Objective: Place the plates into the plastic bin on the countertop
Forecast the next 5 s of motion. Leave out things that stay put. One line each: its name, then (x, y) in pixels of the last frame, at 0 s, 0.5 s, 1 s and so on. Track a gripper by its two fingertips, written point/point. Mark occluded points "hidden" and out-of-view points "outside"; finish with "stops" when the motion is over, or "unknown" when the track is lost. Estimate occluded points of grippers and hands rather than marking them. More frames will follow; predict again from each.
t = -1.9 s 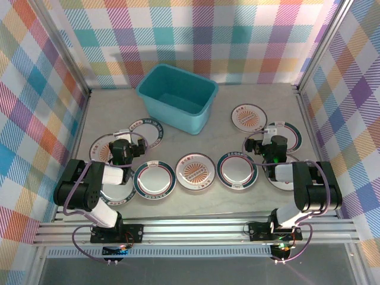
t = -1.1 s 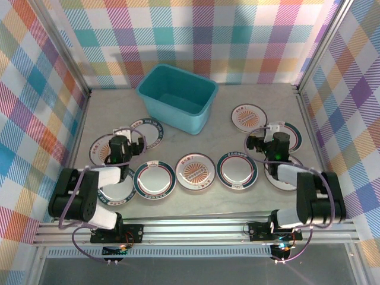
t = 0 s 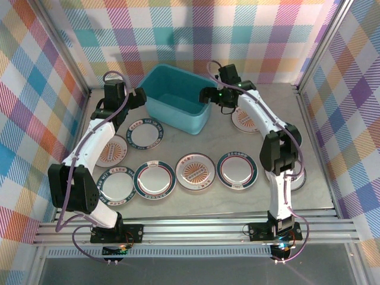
teal plastic bin: (177, 98) (177, 99) (185, 107) (194, 114) (201, 121) stops
robot's left gripper: (119, 99)/(140, 93) (117, 97)/(138, 91) (116, 102)/(137, 95) (117, 105)/(137, 97) (116, 113)/(136, 105) (114, 123)/(134, 114) (122, 142)/(137, 138) (132, 161)/(143, 159) (138, 166)/(149, 165) (142, 170)/(150, 170) (145, 170)/(148, 169)
robot's right gripper: (204, 99)/(221, 102) (207, 102)/(220, 103) (216, 100)/(222, 101) (233, 105)/(237, 105) (235, 110)/(239, 109) (232, 114)/(243, 112) (234, 106)/(251, 103) (238, 107)/(256, 104) (241, 107)/(259, 104) stops

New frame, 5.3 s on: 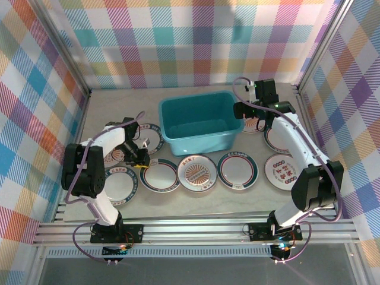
plate with green and red rim: (160, 176) (153, 166) (145, 156) (135, 136) (130, 108) (152, 88) (170, 87) (177, 85) (178, 85) stops
robot's left gripper: (145, 167)/(148, 167) (141, 162)/(143, 162) (132, 152)/(132, 152) (116, 135)/(116, 135) (111, 103)/(111, 103) (134, 86)/(134, 86) (150, 88)/(150, 88) (156, 88)/(157, 87) (158, 87)/(158, 87) stops
robot's right gripper: (239, 109)/(260, 105) (239, 109)/(260, 105) (239, 110)/(259, 107) (238, 109)/(258, 106) (227, 94)/(245, 93) (213, 83)/(224, 83) (203, 83)/(211, 84) (200, 85)/(206, 87) (199, 85)/(202, 86) (197, 86)/(200, 87) (198, 88)/(199, 88)

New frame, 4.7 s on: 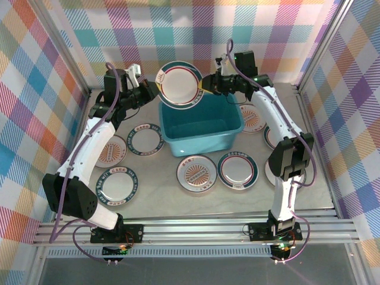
plate with green and red rim: (180, 85) (179, 90) (184, 100) (189, 115) (187, 121) (188, 125) (189, 128) (191, 129) stops
robot's left gripper: (160, 88)/(160, 88) (155, 93)/(161, 90) (131, 95)/(142, 89) (138, 111)/(145, 106) (156, 120)/(160, 118) (158, 119)/(161, 117) (159, 118)/(162, 116) (159, 119)/(163, 117) (151, 120)/(159, 116) (132, 147)/(142, 139) (132, 156)/(141, 145)
robot's right gripper: (198, 87)/(199, 87) (198, 89)/(198, 89) (203, 98)/(203, 98) (207, 112)/(207, 112) (202, 118)/(203, 118) (202, 123)/(202, 123) (203, 127)/(203, 127) (196, 128)/(206, 130) (195, 117)/(213, 120) (199, 118)/(217, 119) (203, 116)/(222, 116)

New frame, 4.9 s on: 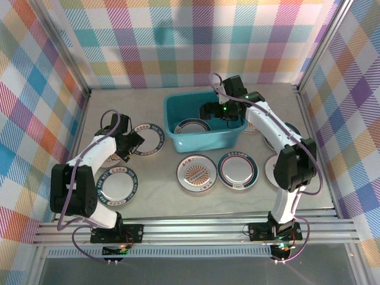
plate with green lettered rim: (145, 140) (145, 140) (146, 140) (150, 137) (148, 135) (144, 123) (141, 108) (146, 96) (165, 88) (171, 87) (172, 89)
robot's left gripper: (131, 155)/(140, 144) (135, 157)/(144, 147) (136, 156)/(142, 150) (140, 151)/(141, 149) (136, 142)/(136, 142) (131, 126)/(131, 126) (128, 120)/(128, 120) (126, 102)/(126, 102) (148, 95)/(148, 95) (154, 97)/(154, 97) (154, 100)/(156, 98)
robot's right gripper: (202, 116)/(221, 116) (203, 115)/(222, 115) (202, 115)/(221, 115) (201, 115)/(219, 115) (201, 114)/(219, 115) (201, 112)/(219, 113) (200, 112)/(217, 112) (190, 102)/(203, 102) (187, 92)/(196, 92) (189, 95)/(193, 96) (192, 94)/(192, 95)

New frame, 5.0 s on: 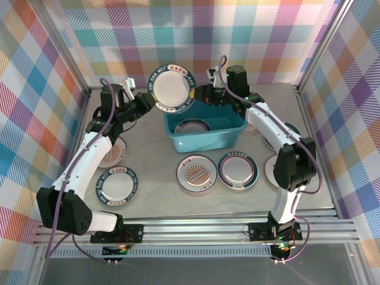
plate with green lettered rim: (172, 89) (188, 96) (194, 105) (189, 113) (188, 117) (188, 121) (189, 124) (190, 127) (192, 128) stops
robot's left gripper: (154, 100)/(156, 98) (147, 101)/(157, 94) (150, 110)/(160, 104) (158, 117)/(167, 111) (160, 120)/(170, 114) (163, 121)/(172, 115) (163, 121)/(173, 115) (163, 121)/(173, 115) (161, 118)/(171, 112) (137, 115)/(149, 107) (98, 146)/(109, 132)
robot's right gripper: (192, 94)/(192, 95) (208, 97)/(208, 97) (213, 108)/(213, 108) (206, 115)/(206, 115) (205, 119)/(205, 119) (205, 124)/(205, 124) (206, 125)/(206, 125) (205, 127)/(208, 128) (200, 124)/(213, 131) (201, 114)/(217, 121) (204, 118)/(221, 123)

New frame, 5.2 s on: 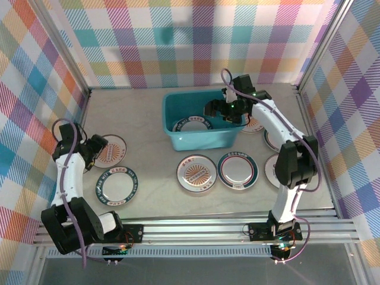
plate with orange sunburst: (108, 151) (108, 151) (108, 151) (108, 151) (108, 151) (108, 150) (108, 147) (110, 140) (112, 126) (122, 104) (138, 84)
robot's left gripper: (93, 160)/(103, 144) (94, 169)/(102, 154) (98, 170)/(106, 156) (99, 168)/(106, 155) (99, 168)/(106, 157) (100, 167)/(102, 163) (100, 159)/(101, 157) (98, 151)/(98, 150) (100, 137)/(100, 137) (108, 116)/(108, 116) (121, 96)/(121, 96)
robot's right gripper: (206, 114)/(223, 119) (210, 115)/(226, 118) (210, 115)/(227, 118) (208, 114)/(225, 118) (207, 113)/(224, 118) (207, 113)/(224, 116) (209, 111)/(226, 115) (213, 118)/(230, 120) (215, 120)/(233, 122) (220, 114)/(237, 118) (218, 102)/(231, 108)

